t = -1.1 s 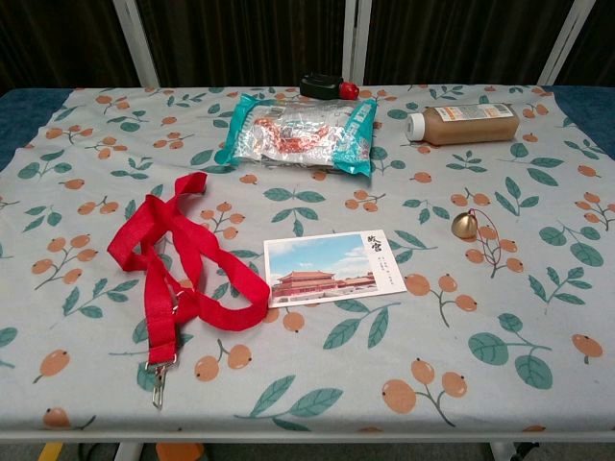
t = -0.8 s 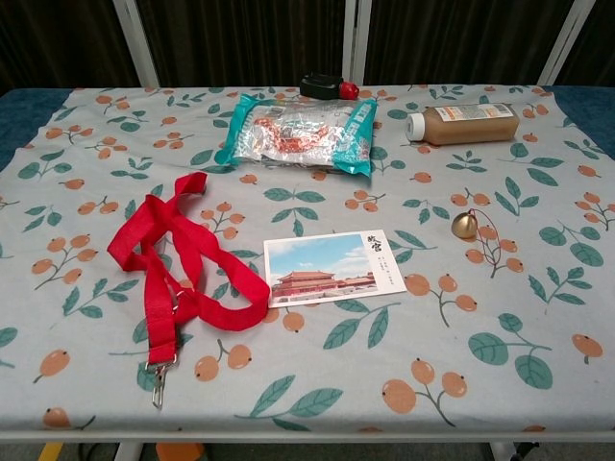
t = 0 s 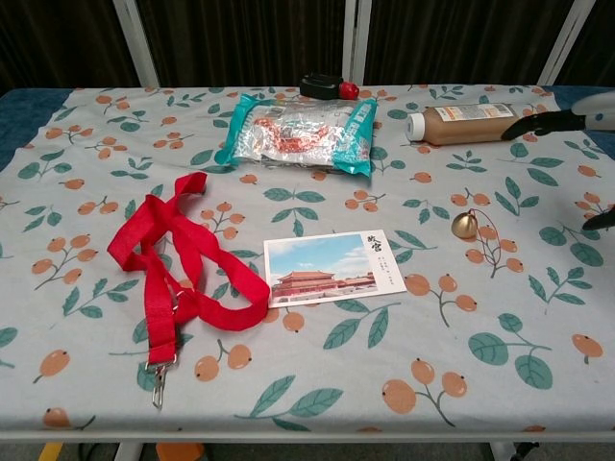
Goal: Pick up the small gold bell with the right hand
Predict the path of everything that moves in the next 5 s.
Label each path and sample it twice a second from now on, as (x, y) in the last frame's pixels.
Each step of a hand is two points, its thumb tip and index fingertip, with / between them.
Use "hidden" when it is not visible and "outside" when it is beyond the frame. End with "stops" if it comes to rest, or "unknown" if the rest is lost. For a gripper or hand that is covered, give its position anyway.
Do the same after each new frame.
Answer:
small gold bell with red string: (466, 227) (466, 227) (466, 227) (466, 227) (466, 227) (466, 227) (466, 227) (466, 227) (466, 225) (465, 212) (492, 131)
five-fingered robot hand: (583, 227)/(503, 137) (522, 228)/(445, 155) (505, 234)/(447, 184) (485, 230)/(446, 199) (480, 226)/(454, 206) (476, 222)/(457, 209) (472, 219)/(460, 212) (471, 217)/(464, 213) (473, 214)/(467, 211) (473, 200)/(467, 198) (504, 118)/(498, 115)

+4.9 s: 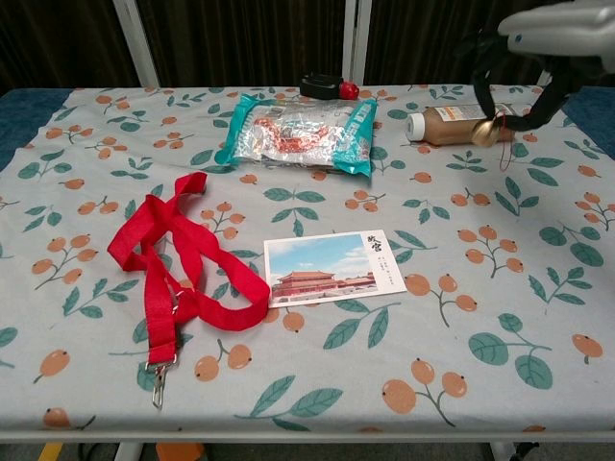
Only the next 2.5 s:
small gold bell with red string: (486, 134) (517, 121) (507, 104) (521, 109) (531, 182) (527, 213)
five-fingered robot hand: (498, 120)/(492, 117) (527, 108)/(521, 106) (519, 92)/(514, 89) (532, 97)/(526, 95) (540, 170)/(534, 168) (536, 202)/(530, 200)

